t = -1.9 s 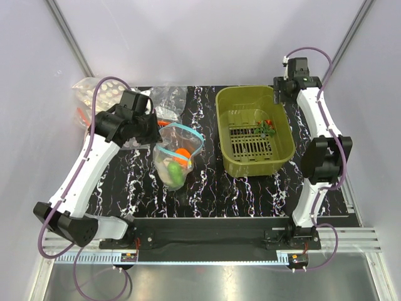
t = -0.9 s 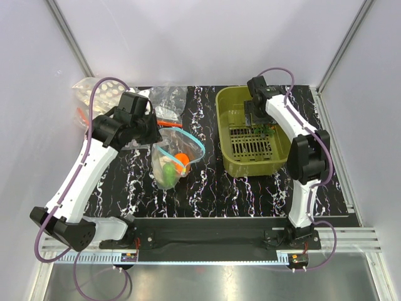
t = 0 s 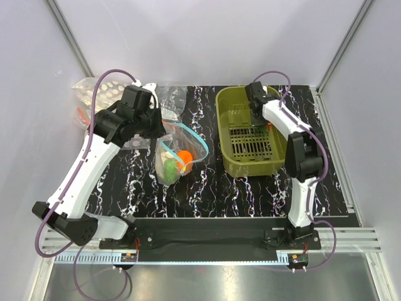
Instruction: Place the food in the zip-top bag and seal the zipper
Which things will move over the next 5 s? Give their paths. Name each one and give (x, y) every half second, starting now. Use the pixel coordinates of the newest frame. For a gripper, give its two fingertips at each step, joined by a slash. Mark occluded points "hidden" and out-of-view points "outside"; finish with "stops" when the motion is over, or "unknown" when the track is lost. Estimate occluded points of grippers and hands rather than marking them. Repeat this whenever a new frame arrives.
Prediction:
clear zip-top bag with blue zipper: (179, 152) (188, 148) (193, 147) (192, 146) (191, 146) (189, 145) (187, 146) (189, 147) (198, 149) (197, 144) (197, 141)
red cherry tomatoes with green leaves: (264, 127) (241, 118) (206, 131) (200, 148) (201, 149) (200, 146) (195, 148) (194, 148) hidden hidden hidden
orange fruit: (184, 160) (192, 158) (198, 157) (197, 156) (195, 156) (194, 155) (191, 157) (198, 157) (207, 153) (206, 150) (205, 148)
green cucumber: (170, 170) (178, 167) (184, 165) (183, 164) (182, 164) (182, 163) (178, 164) (185, 168) (197, 167) (196, 164) (193, 161)
white cauliflower: (167, 162) (176, 158) (181, 157) (180, 156) (179, 157) (179, 156) (176, 157) (186, 160) (211, 166) (210, 165) (208, 163)
robot's left gripper: (166, 132)/(166, 132) (179, 128)/(179, 128) (181, 125)/(181, 125) (181, 125)/(181, 125) (182, 126)/(182, 126) (179, 125)/(179, 125) (174, 127)/(174, 127) (174, 127)/(175, 127) (173, 125)/(195, 126) (163, 147)/(183, 150) (177, 150)/(188, 152)
robot's right gripper: (262, 126)/(262, 126) (246, 104)/(246, 104) (203, 130)/(203, 130) (195, 143)/(205, 140) (204, 140)/(214, 136) (213, 146)/(222, 143) (213, 146)/(218, 145) (201, 139)/(201, 139) (197, 142)/(197, 142) (202, 130)/(202, 130) (199, 124)/(199, 124)

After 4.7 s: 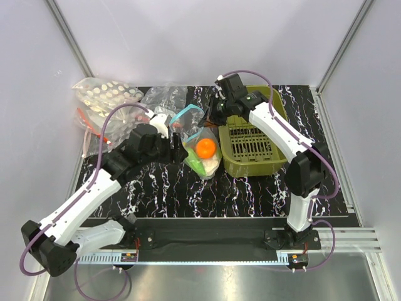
clear zip-top bag with blue zipper: (197, 142) (196, 140) (197, 140) (196, 138) (196, 143) (186, 156) (190, 160) (195, 162) (194, 163) (192, 163) (187, 162)
orange fruit: (206, 149) (204, 147) (204, 147) (203, 146) (201, 146) (191, 158) (196, 161) (201, 163) (200, 162) (198, 162) (193, 162)
green cucumber: (194, 162) (192, 160) (193, 160) (191, 158) (185, 156) (178, 165) (182, 168) (186, 169) (186, 169) (183, 168) (179, 167)
white cauliflower: (209, 164) (207, 162) (207, 162) (206, 161) (196, 164) (182, 176) (186, 180) (191, 181) (190, 181) (187, 181) (183, 181)
robot's left gripper: (172, 151)/(188, 153) (181, 146)/(187, 147) (182, 145)/(190, 148) (184, 150)/(187, 151) (182, 144)/(182, 144) (181, 146)/(181, 146) (186, 151)/(186, 151) (186, 152)/(186, 152) (187, 152)/(187, 152) (186, 151)/(186, 151) (179, 149)/(179, 149)
robot's right gripper: (200, 126)/(200, 126) (199, 124)/(199, 124) (199, 124)/(199, 124) (199, 123)/(199, 123) (198, 121)/(206, 123) (198, 137)/(199, 129) (195, 140)/(192, 128) (189, 145)/(186, 135) (186, 143)/(185, 139) (185, 141)/(185, 141) (184, 143)/(184, 143)

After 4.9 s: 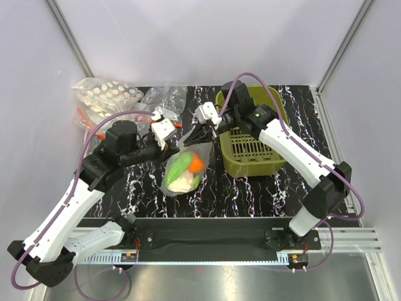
robot's right gripper: (184, 143)/(184, 143) (183, 142)/(183, 142) (183, 142)/(178, 130) (181, 142)/(177, 132) (181, 143)/(177, 135) (181, 144)/(176, 135) (180, 144)/(177, 137) (180, 145)/(178, 140) stops

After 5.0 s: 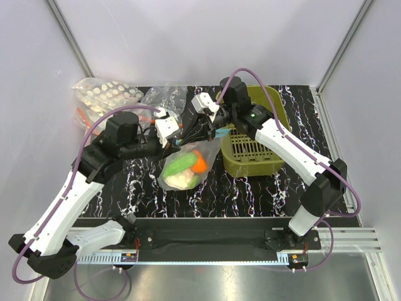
clear zip-top bag with blue zipper: (190, 161) (186, 166) (179, 168) (188, 166) (190, 164) (191, 164) (190, 163) (183, 163) (190, 165) (201, 167) (205, 171)
orange fruit: (197, 162) (193, 168) (186, 168) (195, 169) (196, 166) (197, 165) (196, 164) (189, 166) (195, 171) (207, 173) (212, 175)
green cucumber: (180, 165) (177, 170) (173, 173) (179, 173) (181, 171) (182, 170) (181, 168) (173, 167) (175, 164) (188, 162) (193, 165)
white cauliflower: (181, 179) (178, 185) (173, 187) (178, 186) (180, 184) (182, 183) (180, 181) (171, 181) (174, 179) (187, 177) (194, 180)
robot's left gripper: (181, 148)/(181, 148) (178, 148)/(178, 148) (177, 147)/(179, 151) (180, 143)/(183, 151) (176, 140)/(181, 150) (178, 141)/(181, 147) (180, 144)/(180, 144) (174, 141)/(174, 141) (156, 125)/(156, 125) (141, 114)/(148, 118) (181, 131)/(189, 153)
robot's right gripper: (179, 142)/(179, 142) (179, 145)/(179, 145) (180, 145)/(180, 145) (180, 145)/(180, 145) (180, 144)/(180, 144) (180, 144)/(180, 144) (181, 143)/(181, 143) (185, 143)/(185, 143) (197, 147)/(197, 147) (209, 154)/(209, 154) (208, 157)/(208, 157)

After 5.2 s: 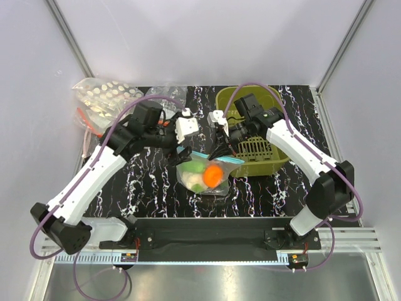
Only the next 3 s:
robot's left gripper: (187, 137)/(192, 159) (196, 153)/(196, 153) (195, 157)/(195, 157) (194, 156)/(194, 156) (187, 139)/(194, 158) (157, 111)/(181, 120) (113, 145)/(137, 137)
robot's right gripper: (208, 157)/(208, 157) (207, 156)/(207, 156) (220, 164)/(220, 164) (237, 170)/(237, 170) (234, 177)/(242, 157) (226, 121)/(247, 114) (257, 120)/(279, 125)

